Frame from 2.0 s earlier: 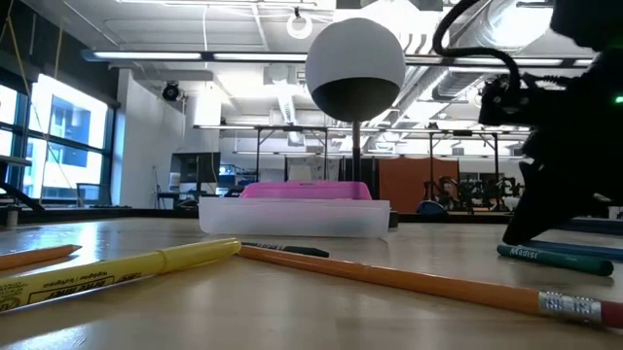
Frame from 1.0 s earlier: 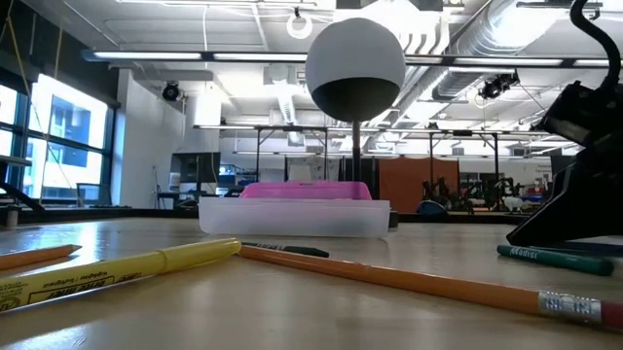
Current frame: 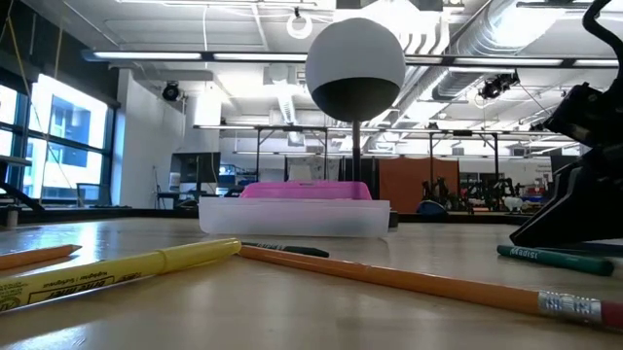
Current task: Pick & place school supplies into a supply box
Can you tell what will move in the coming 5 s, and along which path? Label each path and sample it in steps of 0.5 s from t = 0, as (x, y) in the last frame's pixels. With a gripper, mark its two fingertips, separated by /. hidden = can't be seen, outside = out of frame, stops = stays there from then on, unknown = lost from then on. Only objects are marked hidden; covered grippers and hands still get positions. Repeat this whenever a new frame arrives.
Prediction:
blue pencil: (582, 248) (538, 217) (469, 182) (322, 150) (278, 189) hidden hidden hidden hidden hidden hidden
robot's left gripper: outside (317, 1)/outside outside outside stops
robot's right gripper: (525, 260)/(524, 256) (502, 237)/(502, 237) (351, 137)/(351, 137) (262, 120)/(262, 120) (215, 158)/(215, 158) (227, 178)/(229, 177) (276, 118)/(279, 119) (442, 113)/(444, 120) (493, 209)/(493, 209) (487, 229)/(492, 229) (494, 233)/(500, 231)

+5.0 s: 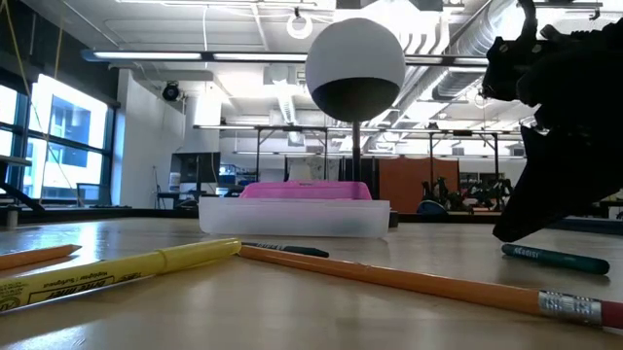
green crayon: (556, 259) (558, 259) (560, 254) (534, 249) (519, 248) (518, 249) (518, 249) (492, 216) (394, 114) (325, 161) hidden
robot's right gripper: (494, 233)/(500, 231) (500, 238)/(506, 236) (495, 260)/(495, 260) (451, 242)/(452, 242) (462, 248)/(465, 242) (500, 271)/(501, 268) (495, 268)/(495, 263) (461, 204)/(461, 204) (357, 104)/(357, 104) (292, 173)/(293, 172) (290, 178)/(291, 176)

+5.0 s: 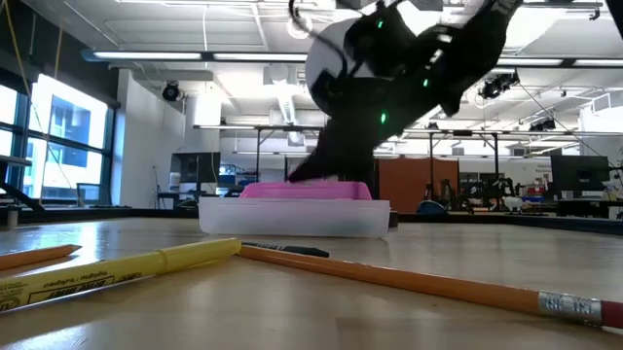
dark teal crayon: (284, 250) (284, 250) (284, 250) (283, 250) (281, 250) (281, 249) (281, 247) (276, 245) (276, 229) (289, 147) hidden
orange pencil with eraser: (436, 284) (436, 284) (436, 284) (436, 284) (436, 284) (436, 284) (429, 283) (397, 280) (387, 277) (444, 271) (456, 269)
robot's left gripper: outside outside stops
robot's right gripper: (290, 178)/(291, 176) (316, 143)/(317, 144) (340, 168)/(342, 171) (317, 236)/(322, 234) (295, 233)/(302, 231) (293, 235)/(301, 232) (291, 202)/(300, 202) (288, 280)/(298, 274) (294, 291)/(295, 291) (301, 130)/(302, 130) (298, 184)/(300, 183)

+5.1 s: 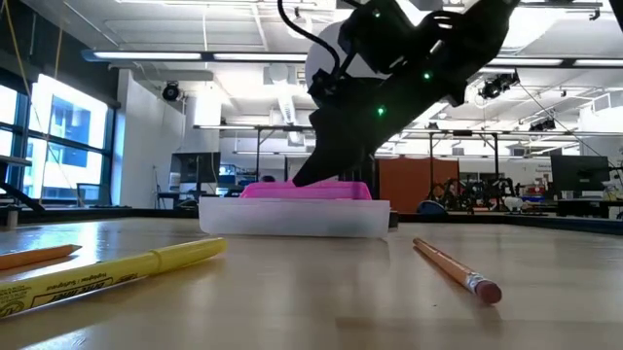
orange pencil with eraser: (457, 269) (457, 269) (456, 269) (446, 269) (436, 269) (418, 255) (365, 183) (311, 111) hidden hidden hidden
robot's left gripper: outside outside (287, 12)/(291, 8) (292, 8)/(297, 4) (295, 6)/(300, 2) (294, 6)/(299, 2) (294, 6)/(299, 2) (295, 6)/(300, 1) (299, 3)/outside outside outside
robot's right gripper: (296, 182)/(298, 181) (358, 116)/(344, 122) (438, 182)/(417, 179) (468, 181)/(445, 175) (439, 238)/(417, 233) (476, 330)/(454, 325) (415, 278)/(413, 278) (301, 110)/(301, 110) (304, 179)/(304, 178) (300, 178)/(300, 176) (327, 175)/(327, 171)

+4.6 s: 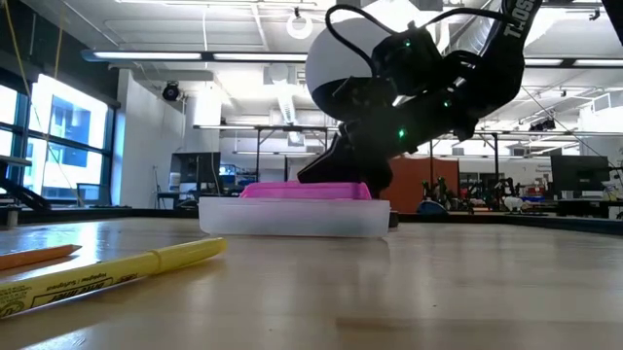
robot's right gripper: (299, 177)/(300, 175) (336, 161)/(336, 158) (350, 166)/(352, 164) (372, 185)/(374, 183) (385, 200)/(389, 197) (374, 204)/(378, 201) (373, 203)/(376, 200) (369, 188)/(372, 187) (370, 192)/(373, 191) (352, 186)/(354, 185) (356, 192)/(355, 189)

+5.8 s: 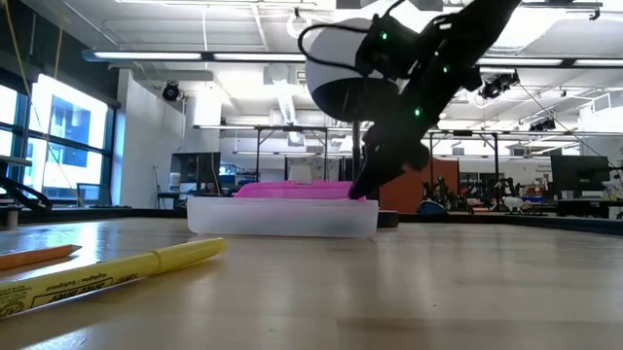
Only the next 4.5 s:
robot's right gripper: (350, 197)/(350, 194) (353, 208)/(352, 206) (343, 203)/(343, 202) (336, 192)/(336, 192) (336, 194)/(336, 192) (332, 157)/(330, 156) (325, 47)/(307, 52) outside (127, 129)/(98, 124) (169, 260)/(139, 250)

